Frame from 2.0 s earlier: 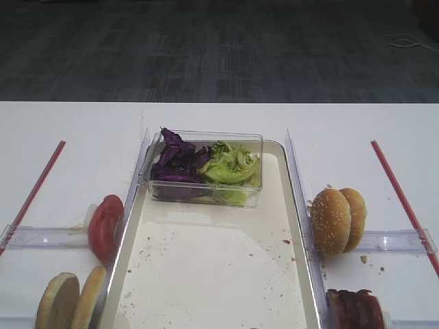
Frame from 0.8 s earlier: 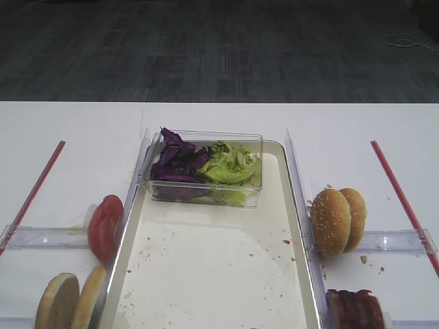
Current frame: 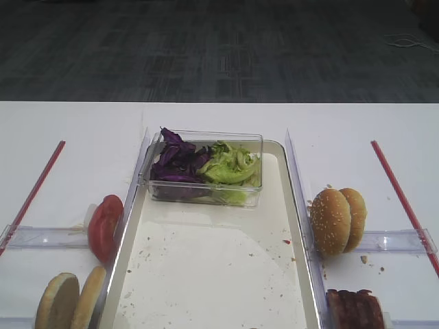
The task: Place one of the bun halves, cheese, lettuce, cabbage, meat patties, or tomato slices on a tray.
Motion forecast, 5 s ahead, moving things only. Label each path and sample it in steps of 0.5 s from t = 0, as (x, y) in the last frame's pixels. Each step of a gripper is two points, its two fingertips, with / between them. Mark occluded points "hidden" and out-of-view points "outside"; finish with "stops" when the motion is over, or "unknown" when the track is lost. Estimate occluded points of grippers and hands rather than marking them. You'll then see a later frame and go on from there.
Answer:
plain bun half: (88, 302) (88, 302) (88, 302) (88, 302) hidden hidden hidden hidden (88, 302) (88, 302) (102, 284)
robot's left gripper: outside outside outside outside outside/(32, 279) (45, 309)/(92, 320) (65, 308)/(112, 317) (73, 308)/(117, 320) (75, 305)/(102, 313) (84, 308)/(90, 310) (102, 276)/(107, 278)

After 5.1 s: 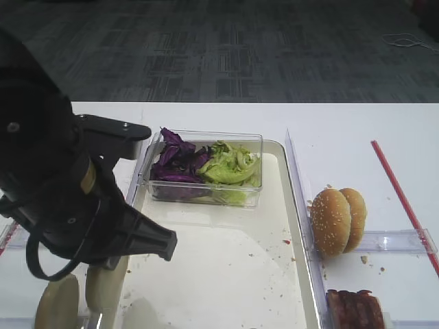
plain bun half: (106, 278) (101, 258) (52, 229) (60, 214) (134, 199) (183, 196) (190, 218) (197, 239) (201, 253) (200, 258) (200, 263)
robot's left gripper: (111, 264)/(116, 265) (104, 242)/(109, 243) (52, 216)/(57, 217) (37, 208)/(42, 208) (144, 184)/(148, 183) (179, 178)/(183, 176) (197, 215)/(200, 213) (198, 236)/(201, 235) (195, 245)/(205, 241) (186, 248)/(216, 236) (186, 247)/(217, 235)

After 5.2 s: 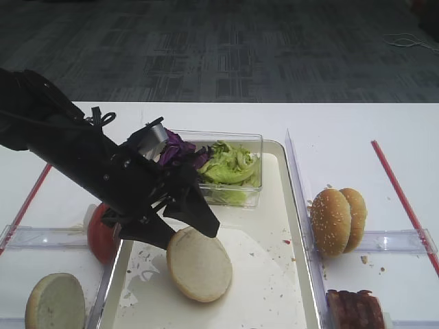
plain bun half: (200, 265) (205, 270) (210, 275) (213, 278) stops
robot's left gripper: (186, 247)/(216, 235) (185, 246)/(216, 234) (188, 226)/(219, 214) (185, 181)/(218, 166) (110, 213)/(149, 212) (33, 221)/(77, 230) outside/(42, 210) outside outside outside outside

